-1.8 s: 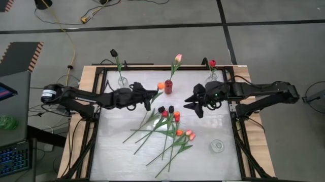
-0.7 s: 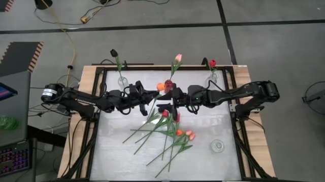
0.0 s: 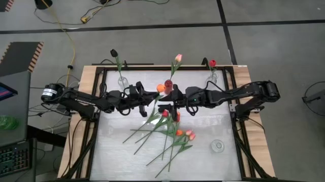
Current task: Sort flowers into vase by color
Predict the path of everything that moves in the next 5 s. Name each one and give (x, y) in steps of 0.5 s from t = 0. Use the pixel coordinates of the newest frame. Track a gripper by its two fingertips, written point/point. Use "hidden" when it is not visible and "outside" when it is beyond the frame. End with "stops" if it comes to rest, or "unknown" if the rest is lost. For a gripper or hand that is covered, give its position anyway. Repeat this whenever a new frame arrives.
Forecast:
orange tulip: (155, 103) (155, 103) (155, 103) (158, 103) (170, 105) (197, 115) (220, 123) (225, 128) (223, 131) (222, 134) (220, 136)
robot's right gripper: (158, 106)/(159, 100) (157, 100)/(157, 95) (157, 99)/(157, 96) (157, 98)/(157, 97) (171, 101)/(171, 100) (204, 107)/(204, 106) (222, 124)/(222, 123) (226, 128)/(226, 127) (222, 132)/(222, 131) (221, 137)/(220, 135) (221, 137)/(220, 135)

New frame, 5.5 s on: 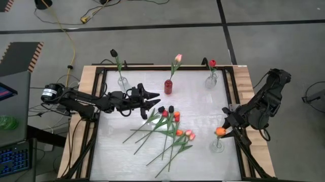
black tulip: (146, 122) (146, 122) (146, 122) (146, 122) (146, 122) (146, 122) (146, 122) (146, 120) (148, 107) (146, 90) (135, 72)
robot's left gripper: (160, 95)/(161, 99) (160, 95)/(161, 99) (160, 101)/(161, 105) (153, 108)/(154, 112) (154, 112)/(155, 116) (154, 113)/(155, 116) (154, 115)/(155, 118) (155, 116)/(155, 116) (157, 101)/(157, 101) (151, 86)/(151, 86) (140, 66)/(140, 66)
robot's right gripper: (222, 138)/(219, 132) (229, 139)/(225, 134) (219, 116)/(219, 112) (214, 97)/(215, 94) (210, 93)/(213, 90) stops

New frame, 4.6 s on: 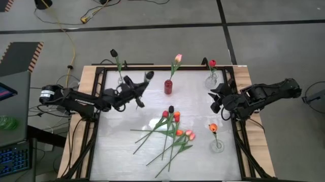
black tulip: (144, 87) (133, 68) (122, 60) (121, 59) (122, 60) (122, 59) (122, 59) (122, 59) (123, 60) (123, 60) (123, 68)
robot's left gripper: (149, 82)/(149, 82) (137, 63)/(137, 63) (125, 54)/(125, 54) (123, 53)/(123, 53) (126, 53)/(126, 53) (126, 53)/(126, 53) (125, 52)/(125, 52) (125, 52)/(125, 52) (127, 53)/(127, 53) (127, 54)/(127, 54) (120, 57)/(123, 59)

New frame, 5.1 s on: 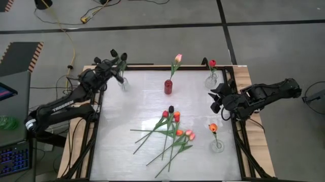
red tulip: (153, 130) (153, 130) (153, 130) (153, 130) (153, 130) (153, 130) (153, 130) (153, 130) (153, 128) (153, 127) (169, 114)
robot's left gripper: (119, 58)/(122, 61) (120, 67)/(123, 71) (139, 91)/(139, 96) (147, 107)/(147, 111) (154, 115)/(155, 119) (159, 121)/(160, 124) (157, 122)/(158, 126) (156, 124)/(157, 128) (156, 123)/(157, 125) (159, 122)/(159, 122) (174, 112)/(174, 112)

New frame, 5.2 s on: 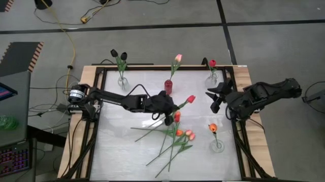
red tulip: (174, 110) (184, 99) (192, 92) (194, 92) (195, 93) (198, 92) (200, 92) (220, 78) (226, 70) (230, 67) (228, 65)
robot's left gripper: (178, 108)/(178, 108) (188, 92)/(188, 92) (192, 92)/(192, 92) (194, 94)/(194, 94) (194, 95)/(194, 95) (194, 95)/(194, 96) (188, 87)/(189, 92) (168, 89)/(169, 93) (163, 99)/(163, 102) (164, 102)/(165, 105) (164, 102)/(165, 105)
robot's right gripper: (206, 93)/(208, 89) (207, 91)/(210, 87) (197, 100)/(197, 95) (192, 100)/(192, 95) (187, 100)/(188, 95) (186, 99)/(186, 98) (190, 94)/(191, 93) (209, 81)/(209, 80) (218, 71)/(219, 70) (223, 69)/(225, 68) (223, 65)/(224, 65)

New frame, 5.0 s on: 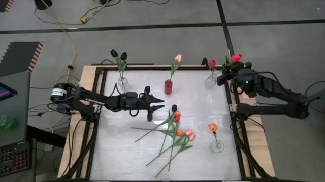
red tulip: (228, 65) (226, 63) (223, 67) (220, 70) (217, 74) stops
robot's left gripper: (164, 102)/(165, 105) (164, 102)/(165, 105) (164, 102)/(165, 105) (164, 102)/(165, 105) (164, 102)/(165, 105) (164, 102)/(165, 105) (164, 111)/(164, 114) (168, 113)/(168, 117) (172, 117)/(173, 120) (169, 119)/(171, 121) (169, 120)/(171, 123)
robot's right gripper: (223, 65)/(224, 64) (222, 64)/(223, 63) (220, 64)/(222, 63) (219, 65)/(221, 64) (219, 74)/(227, 71) (221, 84)/(228, 80) (219, 91)/(224, 87) (216, 98)/(220, 93) (210, 105)/(214, 99) (204, 109)/(207, 103) (200, 112)/(204, 105)

